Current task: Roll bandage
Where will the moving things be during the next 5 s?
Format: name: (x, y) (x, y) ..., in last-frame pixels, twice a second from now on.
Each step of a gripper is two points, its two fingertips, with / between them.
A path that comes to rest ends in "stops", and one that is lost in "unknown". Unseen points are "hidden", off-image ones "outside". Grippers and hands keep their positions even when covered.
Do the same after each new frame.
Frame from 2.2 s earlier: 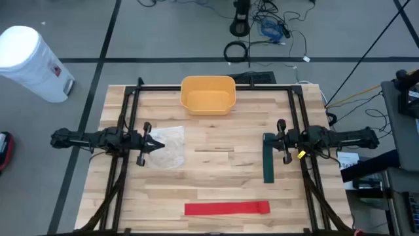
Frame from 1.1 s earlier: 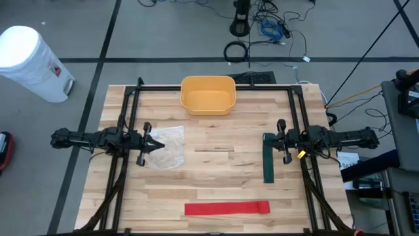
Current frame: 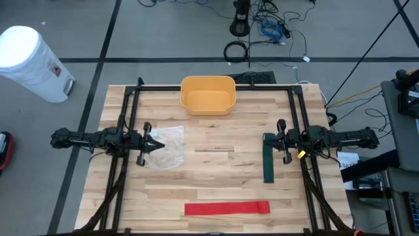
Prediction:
robot's left gripper: (166, 146)/(165, 147) (166, 146)/(165, 147) (166, 146)/(165, 147) (166, 146)/(165, 147) (166, 146)/(165, 147) (165, 146)/(165, 147) (164, 144)/(164, 145) (159, 140)/(159, 141) (158, 134)/(158, 136) (167, 136)/(167, 137) (167, 134)/(167, 136)
robot's right gripper: (263, 143)/(263, 143) (263, 143)/(263, 143) (263, 143)/(263, 143) (263, 143)/(263, 143) (263, 143)/(263, 143) (263, 143)/(263, 143) (263, 143)/(263, 143) (263, 143)/(263, 143) (263, 142)/(263, 142) (268, 136)/(268, 136) (261, 130)/(261, 130)

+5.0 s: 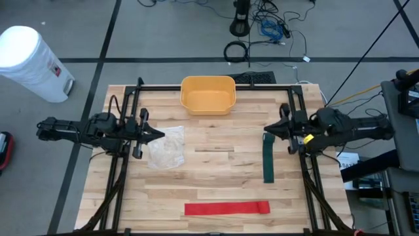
robot's left gripper: (167, 134)/(167, 136) (169, 134)/(168, 136) (177, 139)/(177, 140) (179, 141)/(179, 142) (180, 137)/(180, 138) (173, 131)/(173, 132) (173, 126)/(174, 127) (168, 124)/(172, 129) (168, 126)/(171, 131) (171, 126)/(174, 131) (175, 135)/(177, 141)
robot's right gripper: (261, 130)/(261, 130) (242, 149)/(242, 149) (235, 155)/(235, 155) stops

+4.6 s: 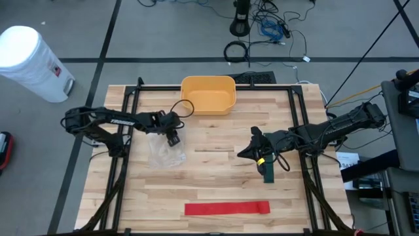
clear plastic bag: (167, 147) (169, 154) stops
robot's left gripper: (172, 128)/(175, 134) (177, 135)/(179, 141) (187, 140)/(188, 146) (200, 144)/(200, 152) (207, 146)/(207, 154) (208, 147)/(207, 154) (211, 147)/(210, 155) (205, 149)/(204, 157) (205, 151)/(204, 159) (206, 151)/(205, 159) (217, 154)/(215, 162)
robot's right gripper: (237, 156)/(237, 156) (237, 156)/(237, 156) (237, 156)/(237, 156) (243, 164)/(243, 164) (248, 155)/(248, 155) (255, 146)/(258, 143) (259, 140)/(266, 136) (264, 142)/(272, 137) (273, 136)/(281, 132) (278, 133)/(286, 129) (278, 137)/(286, 132)

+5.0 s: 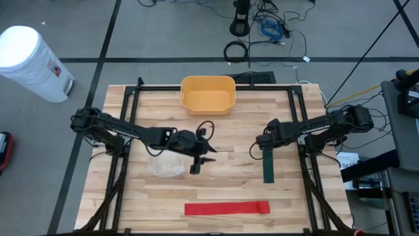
robot's left gripper: (217, 154)/(215, 162) (226, 173)/(223, 181) (227, 173)/(225, 181) (227, 173)/(224, 181) (226, 173)/(224, 181) (226, 173)/(224, 181) (224, 174)/(222, 182) (221, 175)/(219, 183) (228, 163)/(226, 172) (232, 162)/(230, 170) (231, 163)/(230, 171)
robot's right gripper: (278, 137)/(286, 132) (278, 135)/(287, 131) (276, 135)/(284, 130) (274, 136)/(281, 130) (266, 141)/(274, 136) (266, 139)/(270, 130) (267, 141)/(272, 134) (255, 144)/(262, 138) (257, 146)/(263, 140) (270, 142)/(274, 133) (269, 141)/(272, 133)

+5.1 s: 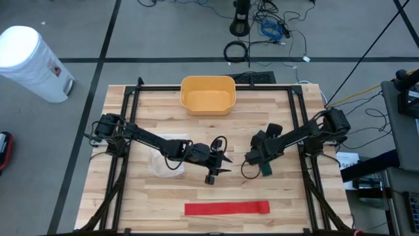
green elastic band: (262, 153) (259, 150) (258, 148) (259, 147) (260, 147) (260, 147) (259, 146) (259, 146) (256, 145) stops
robot's left gripper: (231, 163)/(230, 172) (231, 167)/(229, 175) (228, 170)/(226, 178) (218, 187)/(214, 194) stops
robot's right gripper: (266, 141)/(269, 133) (258, 142)/(262, 134) (260, 142)/(261, 134) (257, 147)/(259, 138) (263, 143)/(266, 135) (263, 142)/(266, 133) (264, 137)/(267, 129) (263, 137)/(265, 130) (259, 136)/(261, 128) (258, 133)/(260, 126) (258, 131)/(258, 128)

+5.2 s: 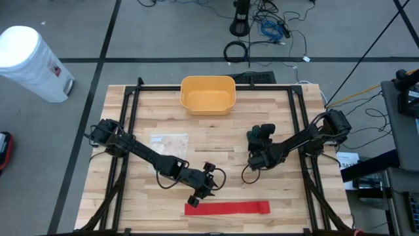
green elastic band: (253, 143) (248, 143) (241, 147) (232, 155) (237, 163) (239, 151) (241, 140) hidden hidden hidden hidden
robot's left gripper: (217, 188)/(213, 196) (216, 189)/(212, 196) (206, 195)/(201, 204) (203, 190)/(199, 199) (200, 187)/(197, 197) stops
robot's right gripper: (257, 131)/(258, 128) (251, 135)/(251, 133) (243, 139)/(243, 136) (238, 150)/(239, 146) (241, 155)/(242, 151) (242, 160)/(243, 159) (241, 151)/(242, 149) (240, 143)/(240, 141) (243, 147)/(243, 142) (242, 146)/(242, 141) (241, 145)/(241, 139)

